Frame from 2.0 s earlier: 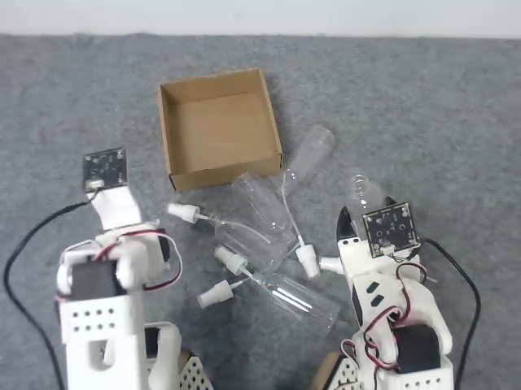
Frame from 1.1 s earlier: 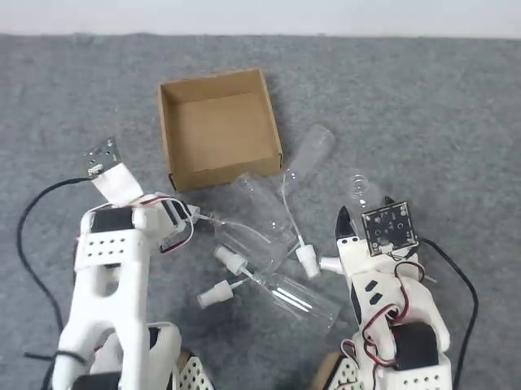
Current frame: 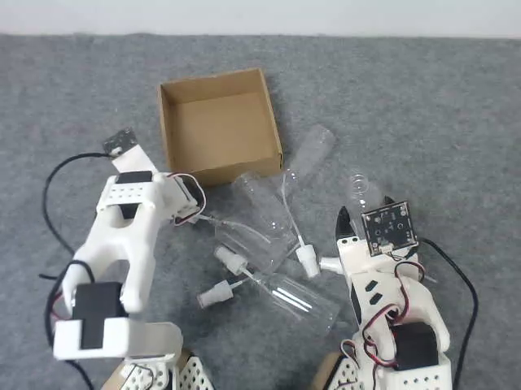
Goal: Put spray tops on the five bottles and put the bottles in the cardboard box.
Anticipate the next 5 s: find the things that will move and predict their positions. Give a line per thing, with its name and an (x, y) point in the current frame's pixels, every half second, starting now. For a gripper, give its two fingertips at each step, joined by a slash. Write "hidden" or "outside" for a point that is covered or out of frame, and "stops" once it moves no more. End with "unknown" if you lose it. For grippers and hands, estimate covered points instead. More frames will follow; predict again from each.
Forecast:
clear plastic bottle: (368, 210) (368, 210) (368, 210) (366, 210) (365, 210) (351, 211) (312, 223) (309, 221) (298, 223) (281, 232) (274, 238)
white spray top with tube: (204, 218) (193, 238) (181, 236) (146, 220) (110, 205) (94, 201) (90, 181) (115, 169) (142, 162) (162, 166) (181, 173)
clear plastic bottle: (248, 243) (234, 255) (227, 265) (219, 263) (211, 262) stops
clear plastic bottle: (299, 301) (296, 306) (292, 317) (293, 315) (294, 314) (294, 310) (294, 298) stops
white spray top with tube: (245, 272) (238, 287) (231, 301) (231, 301) (230, 301) (232, 298) stops
white spray top with tube: (236, 284) (234, 293) (234, 305) stops
left gripper: (168, 227)/(188, 202) (168, 227)/(182, 212) (158, 223)/(172, 210) (119, 210)/(131, 197) (78, 196)/(89, 183) (59, 192)/(70, 176) (50, 159)/(59, 141) (69, 138)/(78, 126) (91, 127)/(100, 115) (112, 129)/(124, 119) (134, 132)/(147, 125)
right gripper: (344, 206)/(386, 196) (344, 206)/(386, 196) (343, 206)/(386, 196) (342, 206)/(383, 196) (340, 206)/(382, 196) (325, 210)/(365, 198) (287, 225)/(324, 205) (285, 222)/(320, 201) (275, 227)/(308, 202) (259, 238)/(290, 208) (251, 245)/(281, 214)

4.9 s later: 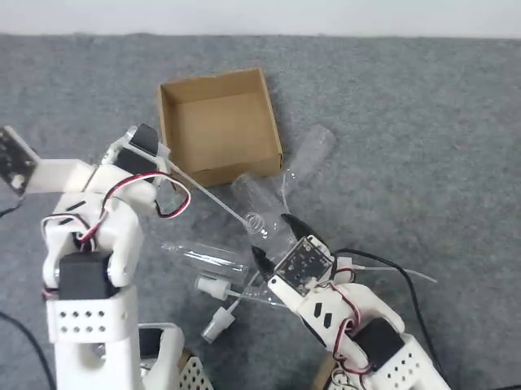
white spray top with tube: (181, 172) (184, 176) (179, 171) (181, 174) (200, 187) (219, 206) (235, 212) (249, 214) (257, 219) stops
left gripper: (133, 131)/(147, 124) (138, 136)/(151, 130) (129, 130)/(143, 123) (133, 132)/(146, 126) (155, 146)/(168, 140) (179, 160)/(196, 154) (203, 175)/(221, 170) (226, 190)/(246, 186) (234, 199)/(272, 204) (227, 200)/(274, 208) (204, 191)/(254, 193)

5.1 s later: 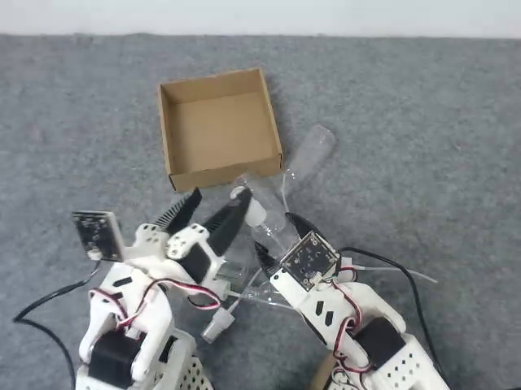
clear plastic bottle: (279, 237) (276, 230) (273, 224) (273, 224) (273, 224) (277, 220) (286, 214) (291, 200) (291, 180) (280, 160) (249, 141)
white spray top with tube: (259, 220) (257, 213) (258, 209) (265, 214) (271, 218) (280, 217) (291, 210) (297, 199) (300, 184) (289, 163) (249, 128)
left gripper: (198, 188)/(248, 188) (155, 170)/(202, 156) (157, 166)/(202, 152) (169, 170)/(215, 159) (182, 174)/(229, 166) (172, 177)/(221, 170) (145, 179)/(195, 169) (126, 185)/(175, 173) (114, 195)/(162, 179) (106, 202)/(154, 183) (107, 202)/(155, 183)
right gripper: (255, 241)/(285, 213) (251, 232)/(282, 203) (248, 225)/(280, 195) (248, 225)/(280, 196) (249, 225)/(281, 196) (255, 222)/(287, 195) (266, 216)/(300, 192) (271, 204)/(307, 181) (270, 187)/(309, 163) (259, 167)/(299, 141) (228, 140)/(264, 114)

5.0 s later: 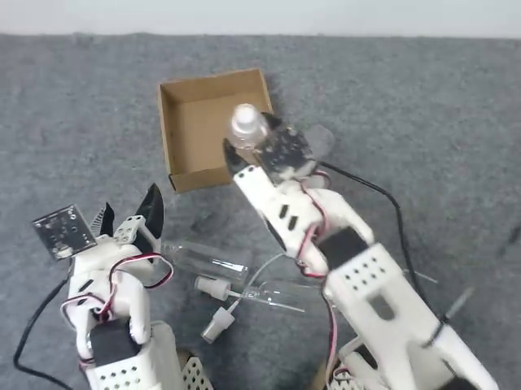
clear plastic bottle: (247, 140) (208, 125) (189, 106) (179, 102) (177, 106) (175, 105) (178, 105) (183, 102) (179, 100) (182, 99) (184, 99)
white spray top with tube: (246, 126) (204, 111) (183, 90) (173, 88) (170, 93) (168, 91) (172, 89) (176, 86) (171, 82) (174, 79) (177, 76)
right gripper: (225, 138)/(262, 112) (190, 129)/(225, 105) (172, 112)/(206, 91) (162, 105)/(196, 87) (158, 105)/(193, 92) (157, 103)/(191, 90) (161, 110)/(195, 93) (167, 111)/(201, 94) (164, 103)/(198, 93) (168, 109)/(200, 96) (172, 115)/(202, 100)

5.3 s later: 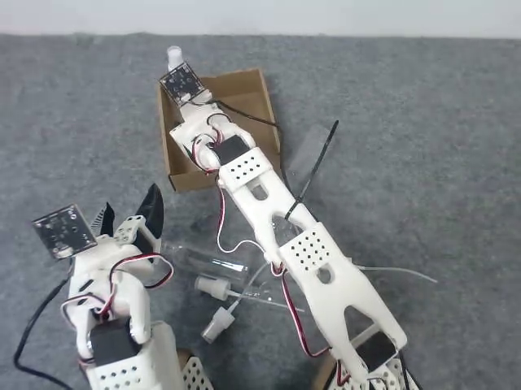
right gripper: (174, 119)/(203, 102) (175, 123)/(204, 106) (175, 126)/(206, 110) (174, 128)/(209, 109) (177, 129)/(213, 108) (183, 130)/(219, 108) (200, 127)/(238, 105) (219, 129)/(258, 107) (252, 130)/(295, 114) (282, 135)/(327, 124) (287, 145)/(332, 141)

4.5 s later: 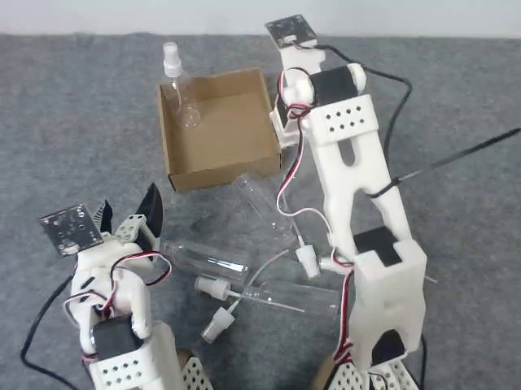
clear plastic bottle: (309, 158) (309, 158) (309, 158) (312, 161) (323, 170) (331, 166) (354, 167) (351, 173) (348, 179) stops
white spray top with tube: (299, 236) (299, 236) (301, 236) (304, 237) (310, 238) (312, 240) (316, 241) (306, 241) (296, 241) stops
right gripper: (282, 135)/(327, 124) (287, 145)/(332, 141) (290, 153)/(331, 150) (294, 161)/(332, 161) (305, 166)/(342, 168) (311, 161)/(350, 165) (336, 155)/(372, 168) (343, 155)/(368, 176) (349, 154)/(365, 184) stops

